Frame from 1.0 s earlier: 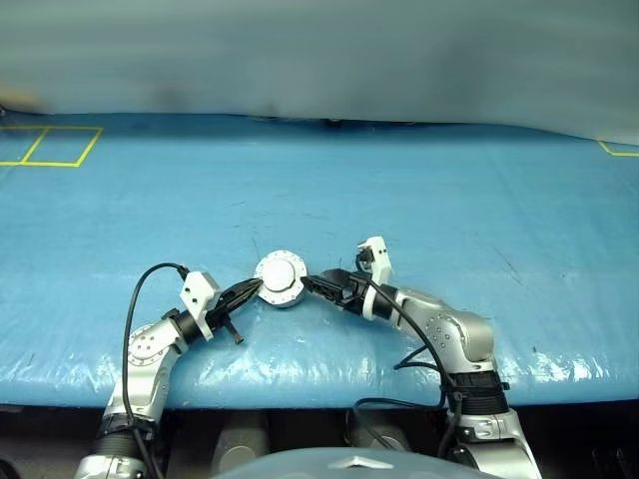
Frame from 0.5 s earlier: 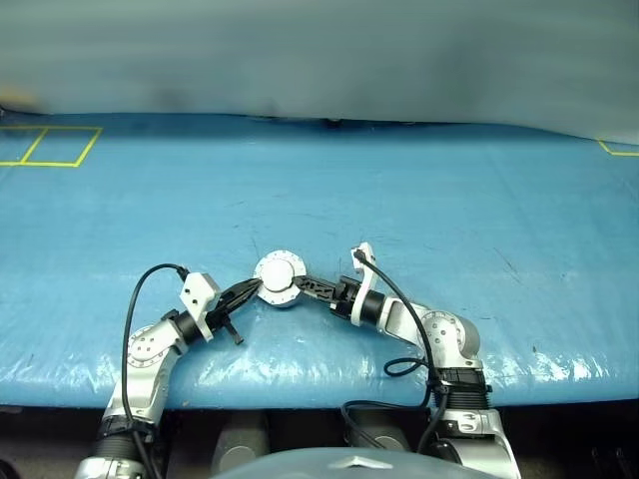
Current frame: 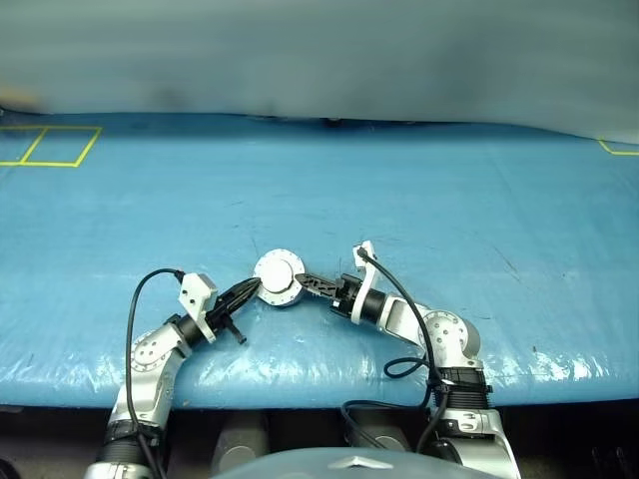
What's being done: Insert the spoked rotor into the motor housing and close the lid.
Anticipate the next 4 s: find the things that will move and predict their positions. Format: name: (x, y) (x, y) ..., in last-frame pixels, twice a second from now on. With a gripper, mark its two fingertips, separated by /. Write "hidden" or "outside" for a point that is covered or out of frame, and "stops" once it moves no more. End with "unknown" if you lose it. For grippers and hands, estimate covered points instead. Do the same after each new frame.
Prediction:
round silver motor housing: (280, 277) (298, 254) (279, 256) (260, 258) (254, 259) (225, 234) (210, 221) (200, 228) (208, 225)
left gripper: (260, 278)/(262, 281) (241, 253)/(254, 259) (249, 249)/(256, 257) (257, 245)/(259, 254) (260, 243)/(259, 253) (227, 216)/(227, 225) (211, 203)/(212, 212) (150, 218)/(156, 228) (213, 193)/(251, 206)
right gripper: (296, 275)/(299, 282) (315, 251)/(318, 257) (299, 252)/(303, 259) (284, 253)/(288, 260) (282, 244)/(288, 252) (300, 224)/(305, 233) (310, 217)/(313, 226) (312, 218)/(316, 228) (348, 209)/(372, 207)

